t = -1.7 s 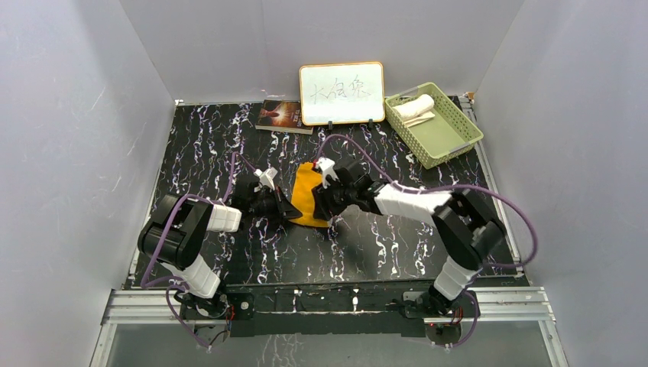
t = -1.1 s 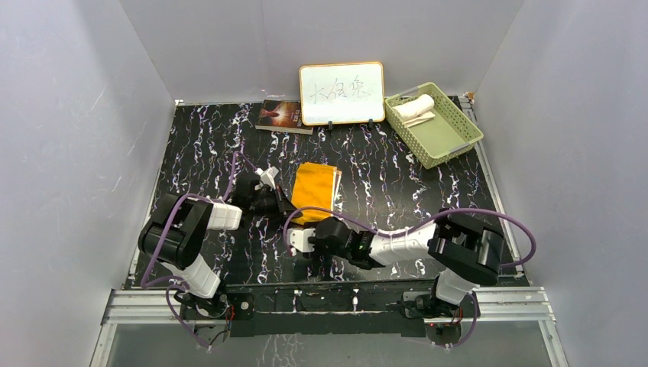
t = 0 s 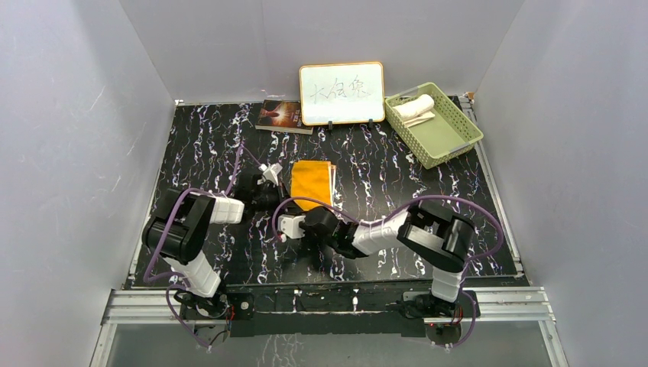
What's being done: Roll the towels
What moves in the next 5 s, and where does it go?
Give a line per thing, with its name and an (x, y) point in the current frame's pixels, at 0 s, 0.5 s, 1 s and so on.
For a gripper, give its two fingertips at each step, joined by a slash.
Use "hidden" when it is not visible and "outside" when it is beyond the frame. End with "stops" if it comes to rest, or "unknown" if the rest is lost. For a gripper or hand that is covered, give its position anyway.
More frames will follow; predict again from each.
orange towel: (313, 190) (313, 192) (314, 194) (311, 206) (306, 206) (306, 206) (307, 204) (308, 202) (310, 199) (312, 196) (312, 194)
robot's left gripper: (302, 212)/(302, 211) (303, 211)/(303, 211) (299, 208)/(299, 207) (280, 184)/(281, 183) (284, 203)/(285, 203) (290, 208)/(290, 208) (293, 215)/(293, 215) stops
robot's right gripper: (311, 219)/(311, 211) (317, 222)/(319, 212) (317, 217)/(318, 215) (309, 231)/(310, 229) (299, 227)/(300, 226) (304, 223)/(305, 223) (303, 222)/(305, 223) (301, 214)/(310, 216) (297, 227)/(307, 213) (302, 231)/(309, 217) (304, 229)/(309, 220)

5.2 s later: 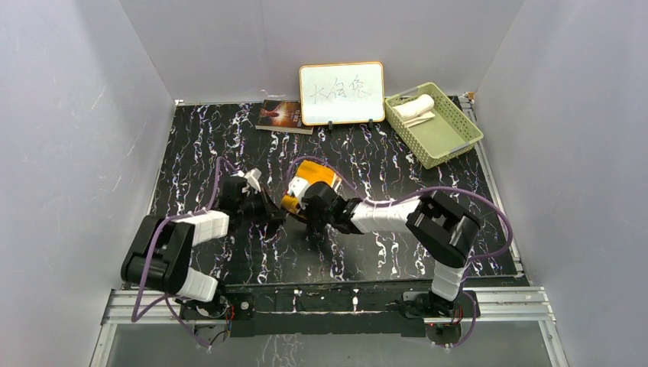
orange towel: (312, 193) (310, 202) (314, 205) (317, 198) (317, 198) (316, 197) (316, 197) (317, 195) (318, 194) (315, 203) (312, 216)
robot's left gripper: (284, 214)/(285, 214) (276, 199)/(283, 198) (284, 203)/(290, 201) (298, 206)/(303, 204) (304, 193)/(308, 191) (306, 198)/(309, 197) (307, 197)/(310, 196) (308, 197)/(311, 196) (308, 197)/(311, 196) (308, 196)/(311, 195) (302, 212)/(305, 211)
robot's right gripper: (309, 217)/(311, 215) (309, 224)/(310, 223) (316, 227)/(317, 227) (318, 215)/(318, 217) (318, 216)/(319, 217) (318, 212)/(322, 216) (314, 201)/(327, 192) (311, 228)/(317, 212) (315, 225)/(321, 212) (317, 213)/(320, 207) (312, 231)/(314, 227)

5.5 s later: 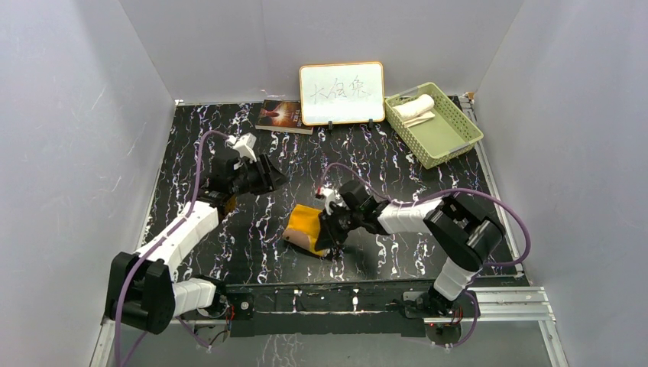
orange towel: (309, 229) (311, 226) (310, 222) (309, 221) (306, 217) (305, 217) (306, 216) (305, 217) (305, 211) stops
robot's left gripper: (279, 181)/(289, 179) (292, 200)/(298, 198) (306, 216)/(308, 214) (301, 216)/(303, 215) (299, 213)/(302, 212) (299, 212)/(302, 211) (298, 211)/(302, 210) (288, 194)/(296, 192) (288, 189)/(294, 187) (300, 193)/(305, 190) (301, 193)/(306, 190)
robot's right gripper: (315, 247)/(317, 245) (320, 238)/(322, 239) (319, 234)/(321, 235) (317, 231)/(322, 231) (308, 216)/(319, 201) (309, 240)/(312, 219) (311, 234)/(314, 217) (312, 227)/(316, 218) (311, 213)/(316, 208) (307, 210)/(311, 209) (307, 204)/(316, 200)

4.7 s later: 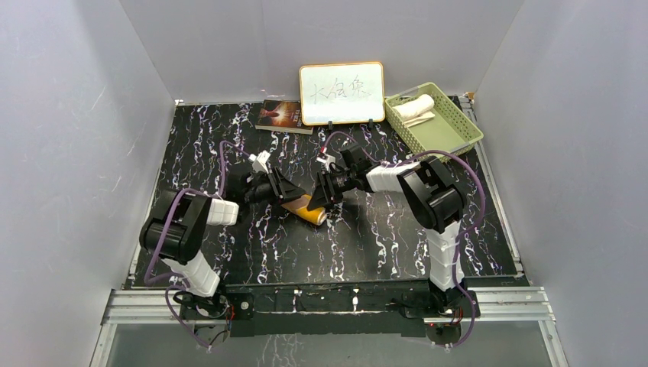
orange towel: (305, 208) (306, 205) (302, 201) hidden hidden hidden (361, 155) (431, 101) (427, 114) (423, 121) (421, 123)
robot's left gripper: (301, 194)/(306, 191) (302, 189)/(306, 187) (303, 186)/(307, 184) (304, 185)/(309, 183) (304, 185)/(309, 183) (299, 177)/(305, 174) (264, 143)/(270, 138) (264, 150)/(271, 145) (264, 154)/(271, 149) (267, 162)/(273, 157) (267, 163)/(274, 158)
robot's right gripper: (307, 209)/(312, 208) (311, 192)/(323, 180) (305, 218)/(312, 197) (304, 216)/(310, 194) (304, 207)/(311, 189) (307, 197)/(313, 187) (364, 142)/(371, 141) (427, 105)/(428, 111) (429, 109)/(429, 116) (419, 119)/(418, 132) (411, 110)/(411, 135)

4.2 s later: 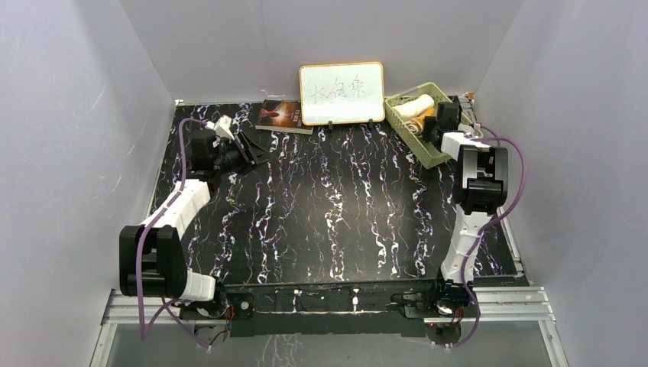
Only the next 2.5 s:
robot's left gripper: (266, 160)/(273, 155) (267, 163)/(274, 158) (268, 164)/(274, 159) (267, 166)/(274, 161) (250, 155)/(267, 150) (226, 155)/(253, 153)
robot's right gripper: (426, 122)/(425, 129) (413, 108)/(412, 133) (412, 107)/(413, 133) (418, 92)/(420, 120) (405, 92)/(417, 113) (366, 142)/(396, 146)

